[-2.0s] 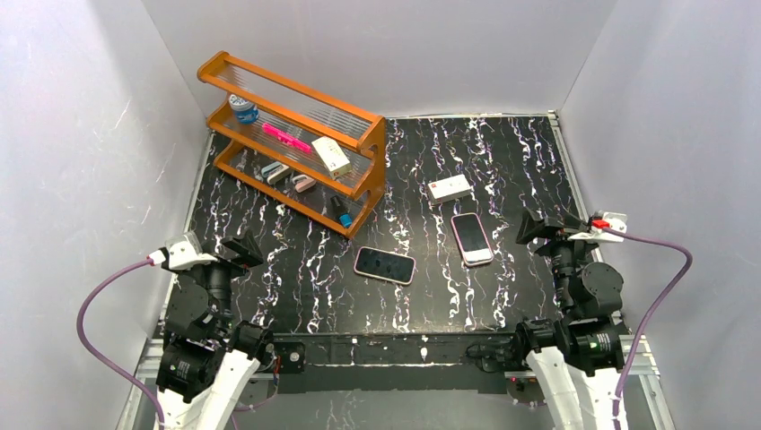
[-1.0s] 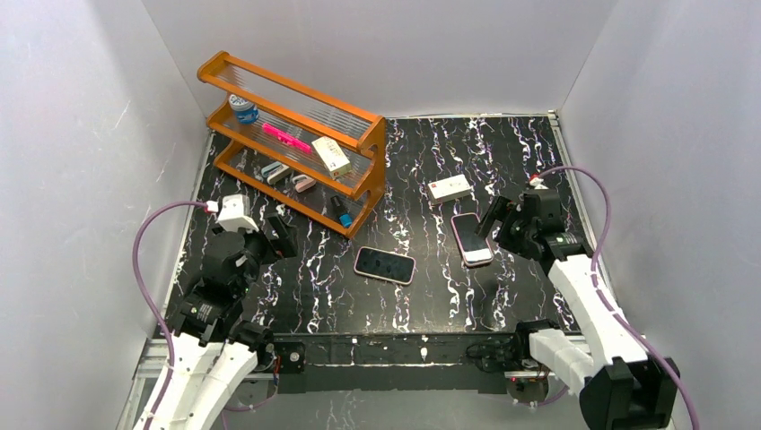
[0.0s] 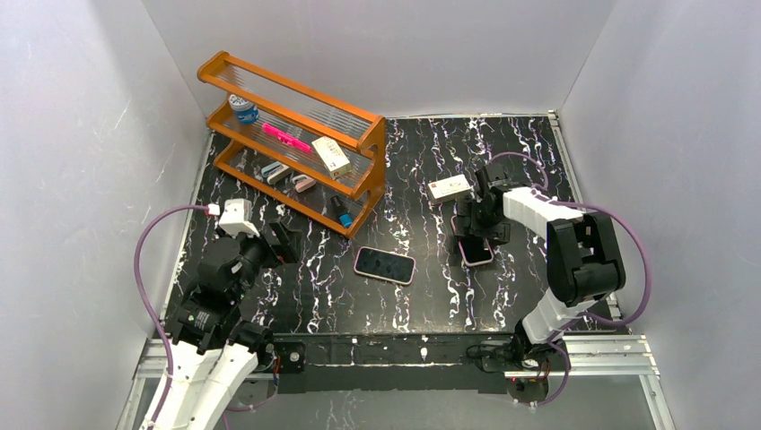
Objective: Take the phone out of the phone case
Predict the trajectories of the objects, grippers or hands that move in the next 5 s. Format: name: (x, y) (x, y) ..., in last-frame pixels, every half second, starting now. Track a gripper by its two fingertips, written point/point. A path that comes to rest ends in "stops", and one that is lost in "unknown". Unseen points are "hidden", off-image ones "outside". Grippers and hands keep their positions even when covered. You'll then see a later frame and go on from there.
black smartphone: (472, 239) (464, 239) (439, 250) (407, 247) (381, 248) (375, 245) (370, 245) (352, 239) (360, 240) (372, 242) (380, 241)
pink phone case: (472, 239) (464, 239) (439, 250) (407, 247) (381, 248) (375, 245) (370, 245) (352, 239) (360, 240) (372, 242) (380, 241)
robot's left gripper: (266, 233)/(301, 230) (283, 233)/(316, 232) (315, 247)/(341, 242) (339, 248)/(358, 237) (359, 250)/(375, 238) (369, 251)/(378, 245) (370, 248)/(372, 247) (350, 238)/(351, 237) (364, 243)/(365, 242) (374, 240)/(374, 239) (382, 241)/(382, 240)
robot's right gripper: (457, 240)/(487, 245) (451, 247)/(477, 247) (432, 259)/(458, 257) (399, 255)/(423, 249) (374, 266)/(395, 255) (366, 265)/(386, 252) (367, 263)/(386, 251) (382, 253)/(396, 244) (403, 256)/(404, 250) (404, 263)/(403, 258) (405, 268)/(404, 266)

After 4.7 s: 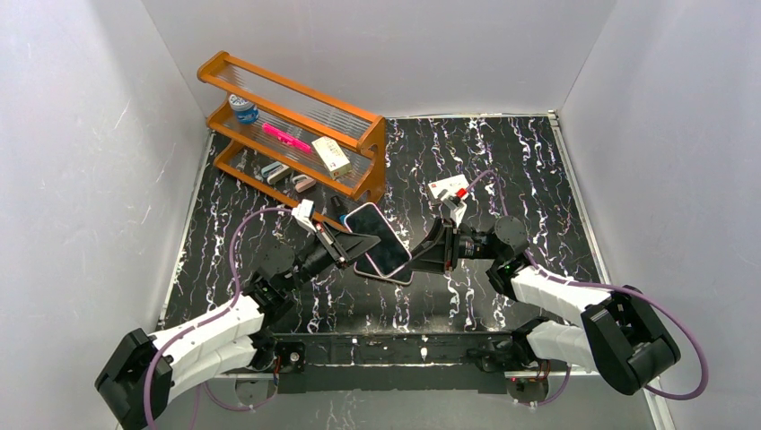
black smartphone: (377, 240) (383, 242) (386, 240) (388, 242) (389, 245) (389, 248) (387, 252) (384, 253) (381, 248) (371, 243) (359, 238)
pink phone case: (377, 240) (383, 242) (386, 240) (388, 242) (389, 245) (389, 248) (387, 252) (384, 253) (381, 248) (371, 243) (359, 238)
robot's left gripper: (379, 238)/(379, 237) (386, 242)/(386, 241) (391, 239)/(392, 238) (391, 240)/(392, 240) (392, 244)/(393, 244) (391, 245)/(392, 246) (391, 248)/(392, 248) (388, 253)/(389, 253) (388, 243)/(389, 242) (378, 233)/(378, 232) (359, 229)/(360, 227)
robot's right gripper: (404, 264)/(403, 260) (407, 271)/(406, 269) (408, 273)/(407, 270) (408, 275)/(406, 267) (410, 278)/(405, 267) (409, 279)/(404, 269) (405, 276)/(405, 276) (401, 281)/(401, 281) (392, 277)/(392, 277) (397, 262)/(399, 248) (393, 264)/(397, 262)

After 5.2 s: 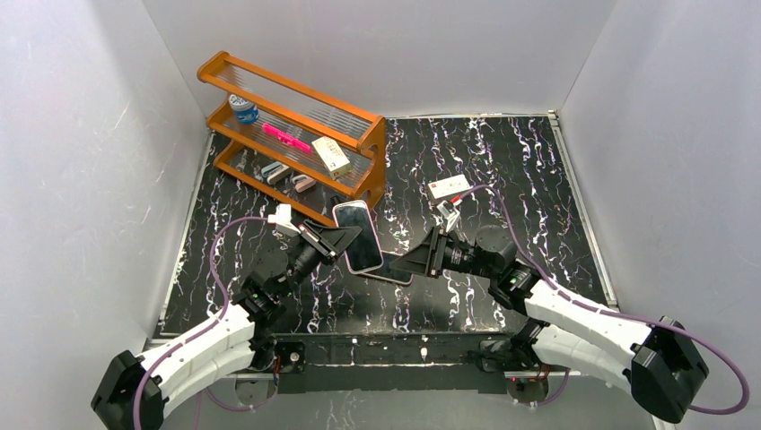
black smartphone: (358, 236) (358, 236) (357, 239) (357, 239) (357, 239) (355, 239) (353, 238) (353, 238) (357, 238) (362, 240) (371, 248)
pink phone case: (358, 236) (358, 236) (357, 239) (357, 239) (357, 239) (355, 239) (353, 238) (353, 238) (357, 238) (362, 240) (371, 248)
robot's left gripper: (359, 228)/(360, 227) (359, 227)/(359, 226) (358, 229)/(359, 228) (358, 230)/(359, 229) (358, 230)/(358, 228) (358, 230)/(358, 229) (355, 230)/(355, 229) (355, 227)/(354, 225) (356, 225)/(356, 223) (366, 230)/(366, 228) (375, 243)/(375, 240)
robot's right gripper: (390, 264)/(393, 265) (378, 268)/(381, 270) (377, 263)/(380, 265) (377, 261)/(380, 263) (380, 257)/(383, 260) (378, 259)/(381, 261) (374, 258)/(377, 261) (372, 258)/(375, 261) (370, 259)/(373, 262) (368, 264)/(371, 266) (380, 267)/(380, 267)

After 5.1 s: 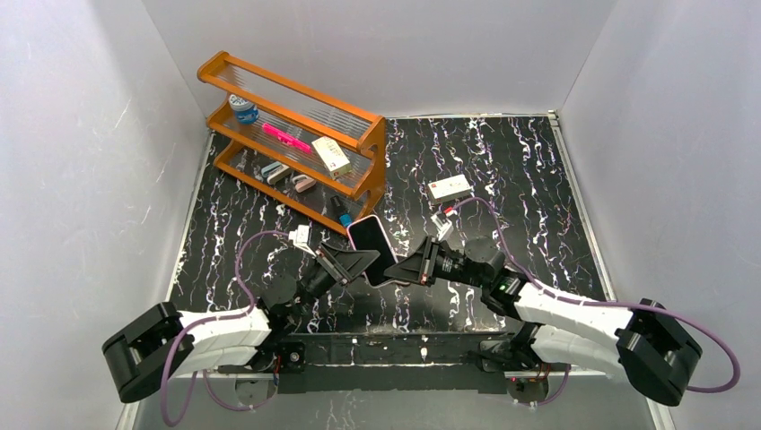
black smartphone: (373, 251) (388, 239) (393, 238) (395, 238) (395, 236) (393, 231) (393, 226) (393, 228) (396, 234) (399, 244) (416, 236)
pink phone case: (373, 251) (388, 239) (393, 238) (395, 238) (395, 236) (393, 231) (393, 226) (393, 228) (390, 227) (375, 224) (345, 234)
robot's left gripper: (377, 254)/(379, 251) (372, 260)/(381, 264) (368, 264)/(379, 266) (372, 266)/(383, 269) (374, 268)/(386, 269) (379, 266)/(388, 264) (386, 258)/(392, 257) (387, 248)/(390, 246) (391, 248)/(391, 248) (370, 239)/(372, 239) (341, 249)/(342, 248)
robot's right gripper: (385, 270)/(385, 270) (396, 260)/(396, 261) (399, 257)/(399, 257) (399, 257)/(400, 258) (399, 257)/(399, 258) (398, 254)/(399, 254) (398, 249)/(399, 249) (397, 253)/(397, 253) (398, 258)/(399, 259) (405, 270)/(405, 270) (421, 257)/(421, 257)

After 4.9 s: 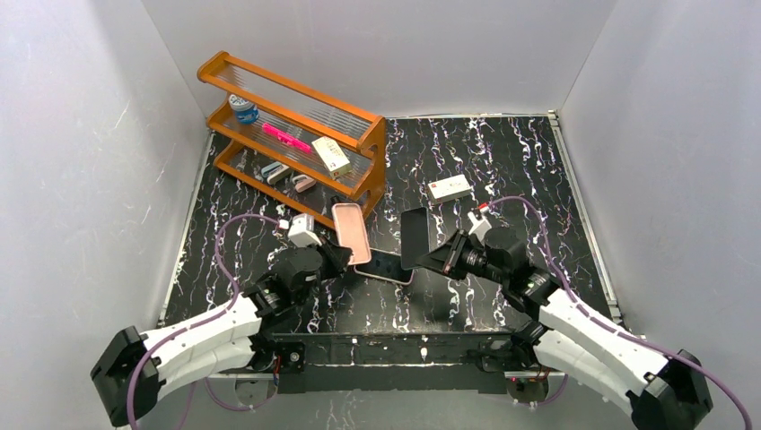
black smartphone: (414, 238) (433, 223) (449, 224) (454, 229) (459, 233) stops
pink phone case: (351, 233) (298, 240) (293, 250) stops
robot's left gripper: (346, 248)/(348, 247) (298, 252)/(300, 251) (291, 267)/(296, 260) (278, 275)/(299, 250) (286, 262)/(311, 241) (296, 263)/(322, 245) (296, 256)/(322, 239) (271, 228)/(303, 219) (268, 232)/(301, 225) (269, 233)/(302, 226) (279, 236)/(310, 229)
robot's right gripper: (418, 260)/(418, 260) (435, 243)/(435, 243) (448, 241)/(449, 241) (455, 242)/(456, 243) (455, 242)/(467, 255) (457, 248)/(476, 263) (422, 259)/(444, 253) (389, 273)/(404, 250) (388, 278)/(398, 252) (385, 284)/(392, 257) (382, 284)/(391, 260)

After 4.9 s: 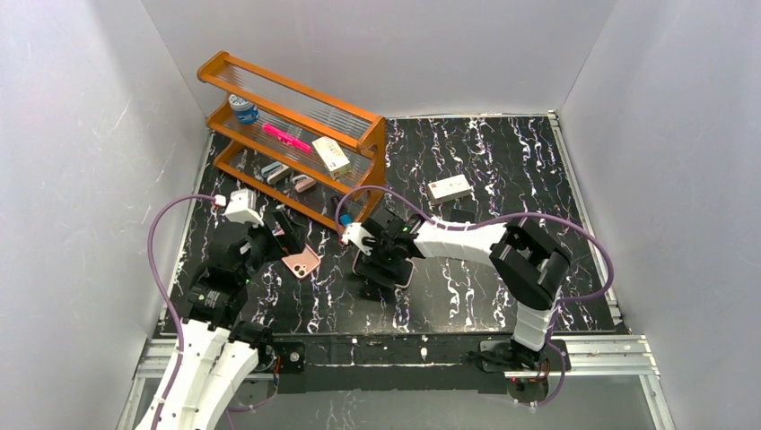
smartphone in pale pink case: (383, 268) (385, 272) (384, 280) (384, 286) (380, 279) (375, 270) (372, 257) (372, 248) (376, 249) stops
robot's left gripper: (272, 233)/(305, 227) (302, 259)/(328, 248) (343, 285)/(367, 275) (349, 275)/(367, 261) (362, 275)/(374, 267) (372, 265)/(374, 264) (368, 244)/(369, 243) (371, 240)/(372, 239) (377, 243)/(378, 242) stops
robot's right gripper: (381, 285)/(391, 258) (382, 285)/(394, 263) (375, 289)/(393, 274) (375, 294)/(394, 284) (368, 284)/(386, 275) (368, 279)/(386, 268) (391, 253)/(405, 246) (398, 267)/(404, 262) (397, 277)/(398, 272) stops

